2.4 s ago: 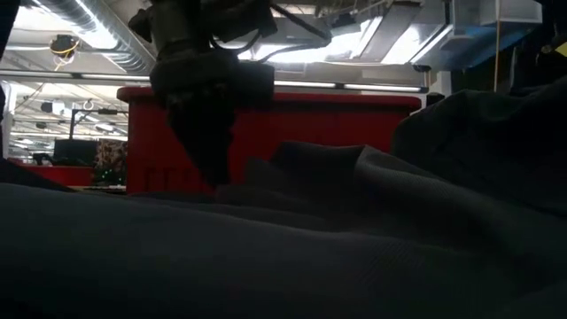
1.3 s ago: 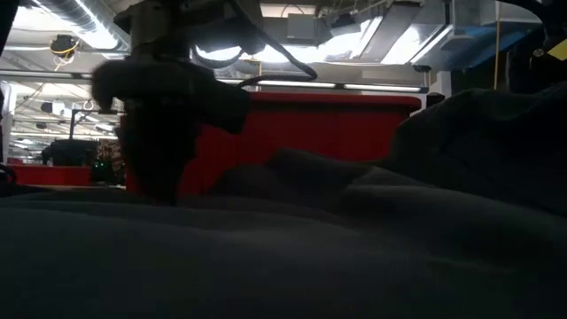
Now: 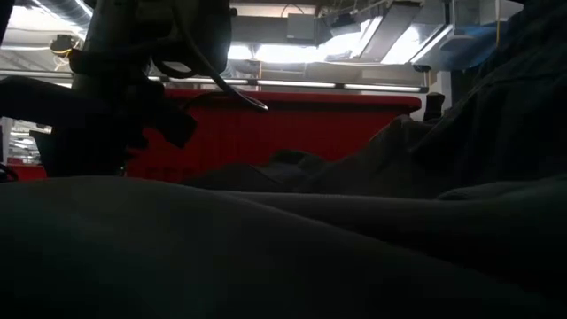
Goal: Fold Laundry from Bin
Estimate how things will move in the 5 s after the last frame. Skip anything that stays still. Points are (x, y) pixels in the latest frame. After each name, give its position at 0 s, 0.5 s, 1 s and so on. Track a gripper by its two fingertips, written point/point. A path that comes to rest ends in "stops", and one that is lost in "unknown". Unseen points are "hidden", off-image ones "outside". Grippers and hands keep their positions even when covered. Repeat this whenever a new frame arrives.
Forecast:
dark grey shirt: (328, 222) (328, 222) (328, 222) (328, 222) (321, 225) (316, 229) (311, 233) (307, 236) stops

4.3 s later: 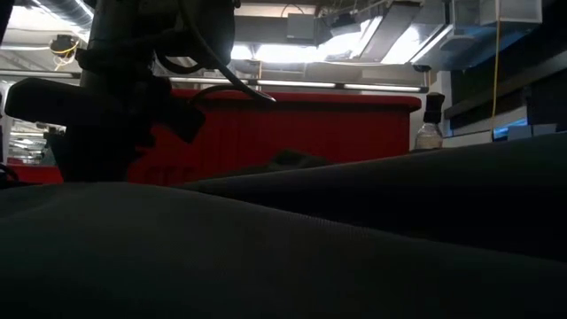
left gripper: (92, 220)/(103, 218) (92, 220)/(103, 218) (92, 220)/(103, 218) (86, 214)/(98, 212) (80, 209)/(94, 207) (75, 189)/(90, 186) (80, 164)/(95, 159) (126, 150)/(138, 146) (172, 137)/(181, 133) (217, 133)/(225, 130) (244, 150)/(253, 147)

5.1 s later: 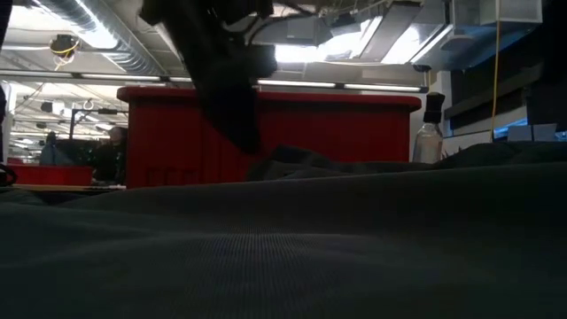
dark grey shirt: (303, 241) (303, 242) (302, 243) (301, 241) (303, 234) (305, 229) (304, 227) (303, 226) (301, 225) stops
left gripper: (248, 154)/(258, 151) (244, 179)/(261, 174) (246, 187)/(256, 184) (262, 159)/(269, 156) (308, 91)/(314, 87) (334, 62)/(339, 57) (338, 60)/(344, 56) (325, 63)/(330, 58) (317, 69)/(322, 64) (308, 75)/(313, 70) (299, 82)/(305, 76)
right gripper: outside (503, 94)/(515, 94) (501, 95)/(513, 95) (495, 95)/(506, 95) (474, 88)/(485, 90) (421, 82)/(433, 84) (361, 77)/(373, 79) (344, 71)/(355, 74) (339, 92)/(354, 95) (335, 112)/(352, 117) (330, 133)/(350, 138)

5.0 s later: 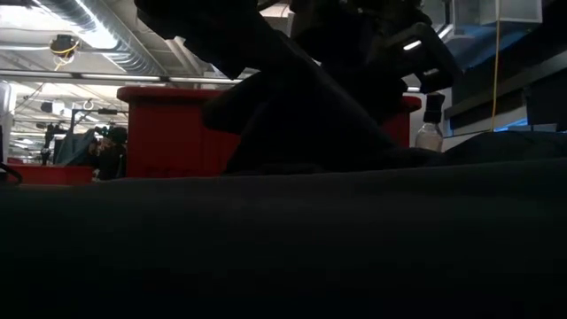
left gripper: (299, 82)/(305, 76) (299, 78)/(305, 73) (298, 78)/(303, 73) (298, 78)/(303, 73) (298, 78)/(303, 73) (297, 79)/(302, 74) (300, 74)/(306, 69) (296, 26)/(307, 17) (260, 21)/(272, 12) (239, 54)/(251, 44) (235, 96)/(250, 85)
right gripper: (330, 133)/(350, 138) (319, 113)/(339, 122) (310, 99)/(330, 110) (304, 91)/(322, 101) (322, 122)/(341, 130) (354, 157)/(370, 161) (356, 159)/(365, 161) (339, 105)/(347, 107) (337, 83)/(343, 86) (339, 77)/(346, 79) (339, 74)/(346, 77)

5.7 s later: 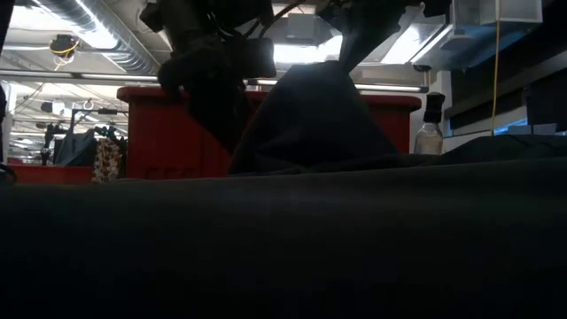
dark grey shirt: (298, 228) (298, 228) (298, 228) (294, 228) (291, 229) (290, 231) (292, 236) (292, 240) stops
left gripper: (230, 155)/(247, 141) (229, 163)/(245, 153) (229, 172)/(242, 165) (201, 143)/(212, 137) (174, 114)/(181, 110) (163, 98)/(170, 95) (155, 100)/(164, 96) (153, 101)/(163, 97) (156, 102)/(166, 98) (184, 100)/(191, 97) (195, 95)/(201, 92)
right gripper: (339, 71)/(346, 74) (339, 71)/(345, 74) (338, 72)/(345, 74) (316, 85)/(322, 87) (293, 98)/(300, 100) (276, 100)/(284, 104) (272, 103)/(284, 108) (269, 105)/(283, 110) (267, 105)/(283, 109) (296, 89)/(306, 91) (363, 48)/(371, 51)

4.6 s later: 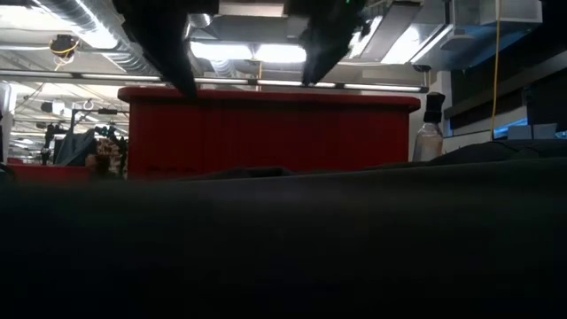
left gripper: (190, 99)/(198, 97) (196, 94)/(202, 91) (200, 87)/(206, 84) (203, 80)/(211, 77) (207, 77)/(215, 73) (208, 88)/(216, 84) (199, 169)/(209, 164) (163, 214)/(178, 210) stops
right gripper: (303, 85)/(312, 86) (378, 39)/(386, 42) (427, 86)/(438, 88) (475, 134)/(489, 135) (511, 173)/(527, 174) (495, 178)/(512, 178) (492, 180)/(506, 180) (498, 180)/(507, 180) (491, 175)/(500, 176) (501, 178)/(510, 179) (507, 180)/(516, 181)

